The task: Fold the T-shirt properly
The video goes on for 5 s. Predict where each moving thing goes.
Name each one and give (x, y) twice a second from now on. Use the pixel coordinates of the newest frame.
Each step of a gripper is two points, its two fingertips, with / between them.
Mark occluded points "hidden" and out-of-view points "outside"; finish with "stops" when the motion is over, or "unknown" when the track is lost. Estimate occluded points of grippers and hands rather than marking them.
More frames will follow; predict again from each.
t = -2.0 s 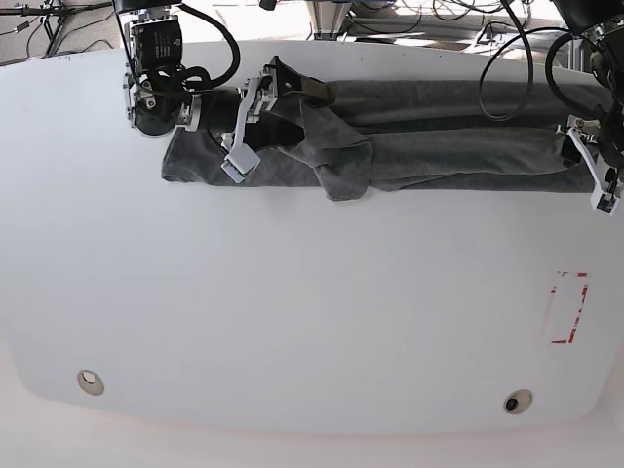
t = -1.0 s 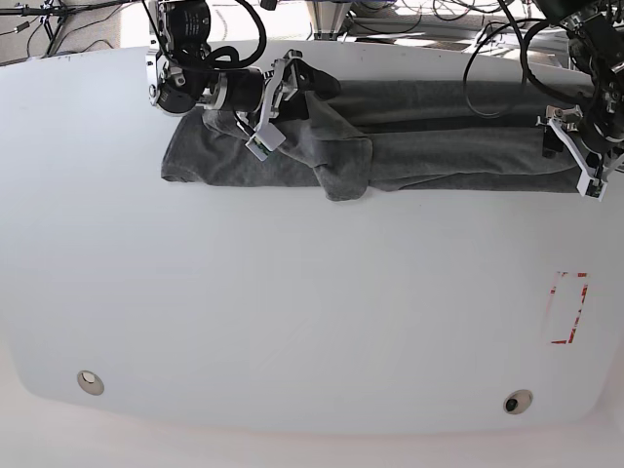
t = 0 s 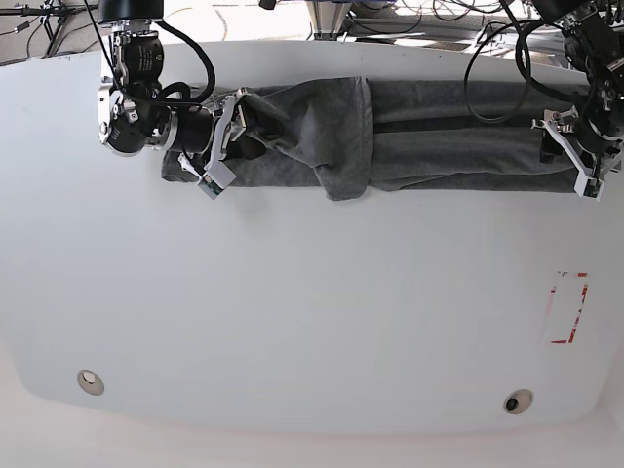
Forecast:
dark grey T-shirt: (386, 137) (380, 146) (372, 156) (357, 163) (341, 170) (337, 172) (337, 172) (337, 172) (337, 173) (322, 176) (306, 181)
robot's left gripper: (577, 177)/(546, 169) (570, 156)/(566, 156) (555, 146)/(550, 146) (519, 165)/(514, 164) (559, 177)/(528, 171) (581, 179)/(551, 180) (563, 175)/(536, 177) (543, 180)/(517, 179) (512, 175)/(509, 174) (487, 182)/(484, 179) (437, 209)/(434, 206)
robot's right gripper: (281, 135)/(264, 151) (274, 139)/(273, 140) (249, 158)/(248, 159) (190, 182)/(189, 182) (192, 186)/(191, 186) (194, 187)/(193, 187) (195, 187)/(194, 188) (199, 188)/(198, 188) (200, 189)/(199, 190) (206, 191)/(205, 191) (210, 191)/(209, 191)

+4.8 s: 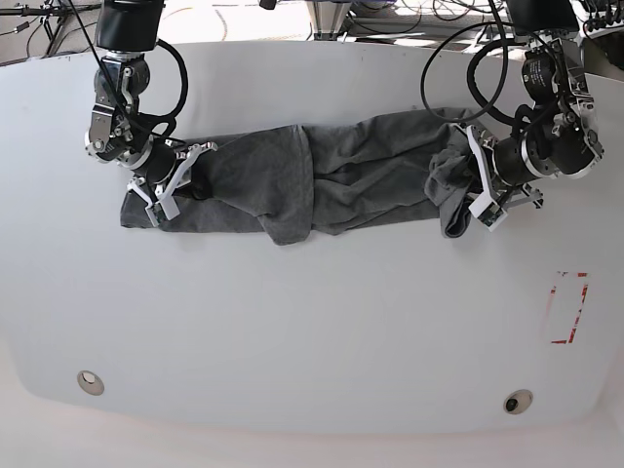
dark grey T-shirt: (312, 178) (296, 185) (287, 185) (287, 184) (293, 185) (298, 185) (299, 185) stops
robot's left gripper: (452, 195)/(449, 192) (413, 237)/(409, 233) (367, 229)/(364, 225) (366, 225)/(354, 209) (293, 222)/(274, 184) (456, 254)/(429, 235) (452, 210)/(428, 199) (412, 212)/(389, 198) (333, 190)/(315, 164) (320, 181)/(308, 151) (389, 234)/(369, 205)
robot's right gripper: (208, 191)/(207, 191) (211, 191)/(210, 192) (212, 191)/(211, 192) (212, 191)/(211, 192) (220, 191)/(219, 192) (225, 191)/(224, 192) (227, 191)/(225, 191) (230, 191)/(229, 191) stops

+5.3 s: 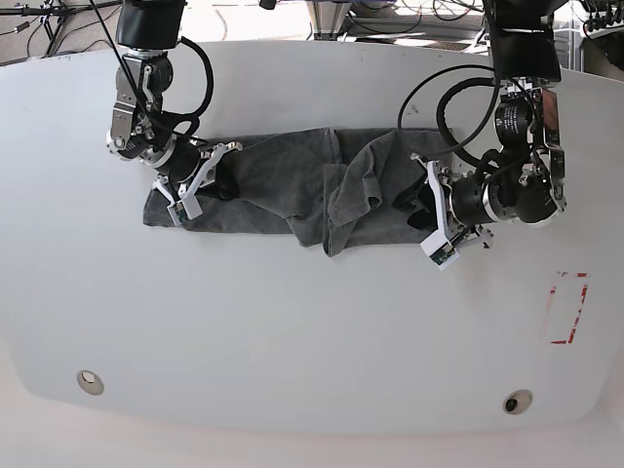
robot's left gripper: (404, 227)/(393, 215) (360, 212)/(355, 206) (295, 165)/(291, 157) (328, 218)/(323, 210) (369, 217)/(363, 211) (315, 174)/(311, 166) (295, 172)/(292, 163) (427, 228)/(420, 223) (430, 205)/(424, 202) (420, 208)/(415, 206) (428, 209)/(422, 206)
robot's right gripper: (232, 191)/(231, 192) (232, 191)/(231, 192) (232, 193)/(231, 193) (233, 193)/(231, 193) (237, 193)/(236, 194) (237, 193)/(236, 194) (237, 193)/(236, 194) (237, 193)/(236, 194) (237, 197)/(236, 198) (248, 208)/(211, 222) (159, 236)/(121, 231)

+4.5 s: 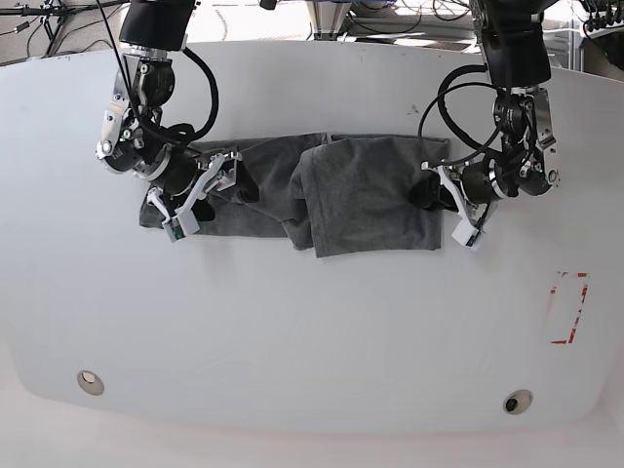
dark grey T-shirt: (300, 191) (306, 193) (306, 193) (306, 193) (307, 193) (310, 197) (316, 204) (332, 208) (350, 206) (351, 204) (352, 201)
robot's left gripper: (420, 208)/(415, 206) (428, 209)/(422, 206) (429, 208)/(424, 206) (429, 208)/(424, 205) (429, 208)/(424, 205) (428, 209)/(423, 207) (412, 214)/(407, 211) (404, 212)/(398, 209) stops
robot's right gripper: (248, 208)/(211, 222) (159, 236)/(121, 231) (163, 210)/(132, 198) (189, 205)/(159, 195) (220, 203)/(203, 201) (199, 212)/(197, 213) (240, 224)/(237, 226) (283, 249)/(280, 251) (337, 229)/(334, 231) (393, 206)/(354, 245) (405, 220)/(359, 264)

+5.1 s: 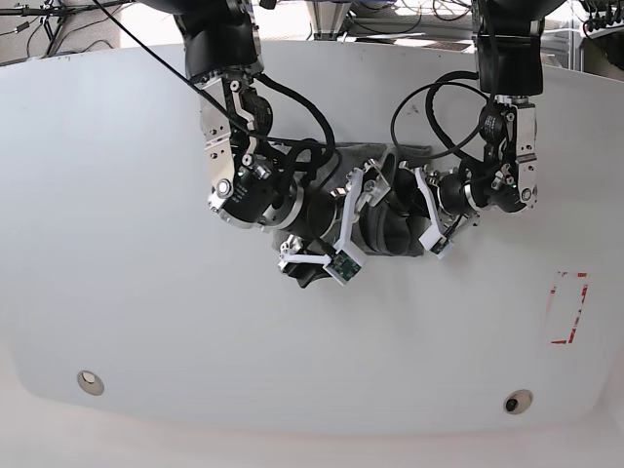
dark grey T-shirt: (352, 201) (352, 200) (352, 200) (352, 200) (352, 200) (353, 201) (357, 204) (362, 207) (364, 208) (364, 206) (359, 205)
robot's left gripper: (402, 210)/(396, 206) (435, 234)/(412, 219) (603, 272)/(576, 272) outside outside outside outside outside/(608, 214) (570, 219)/(543, 213) (452, 221)/(426, 201) (378, 214)/(366, 200)
robot's right gripper: (395, 223)/(349, 268) (325, 242)/(276, 280) (310, 248)/(272, 277) (388, 234)/(347, 278) (401, 231)/(365, 264) (403, 252)/(402, 253) (412, 269)/(410, 270) (429, 276)/(428, 277) (445, 262)/(411, 291) (399, 298)/(359, 328) (337, 282)/(330, 286)

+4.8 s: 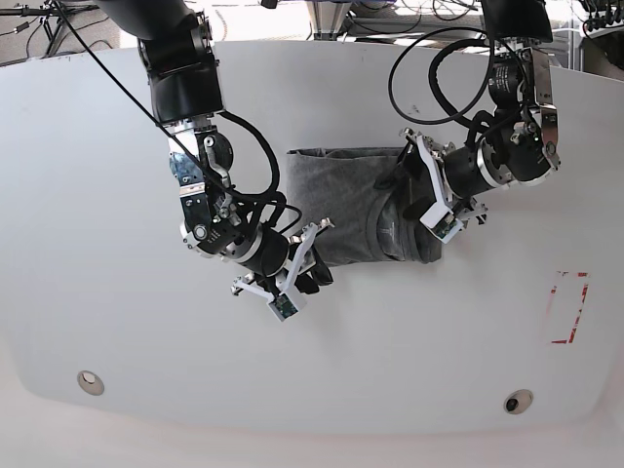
dark grey T-shirt: (364, 206) (352, 205) (340, 204) (329, 204) (332, 206) (336, 208) (336, 208) (328, 216) (351, 219) (474, 202) (560, 189)
robot's left gripper: (401, 221)/(378, 197) (382, 197)/(372, 188) (401, 207)/(391, 199) (379, 242)/(371, 234) (366, 282)/(357, 272) (378, 300)/(367, 287) (341, 262)/(326, 251) (327, 237)/(307, 224) (374, 239)/(355, 227) (499, 212)/(479, 202) (585, 203)/(566, 196)
robot's right gripper: (331, 283)/(320, 290) (326, 267)/(319, 271) (293, 247)/(286, 250) (271, 202)/(264, 205) (291, 179)/(283, 182) (261, 207)/(252, 211) (226, 215)/(217, 219) (228, 210)/(219, 214) (227, 209)/(219, 213) (229, 209)/(220, 213) (234, 204)/(226, 208)

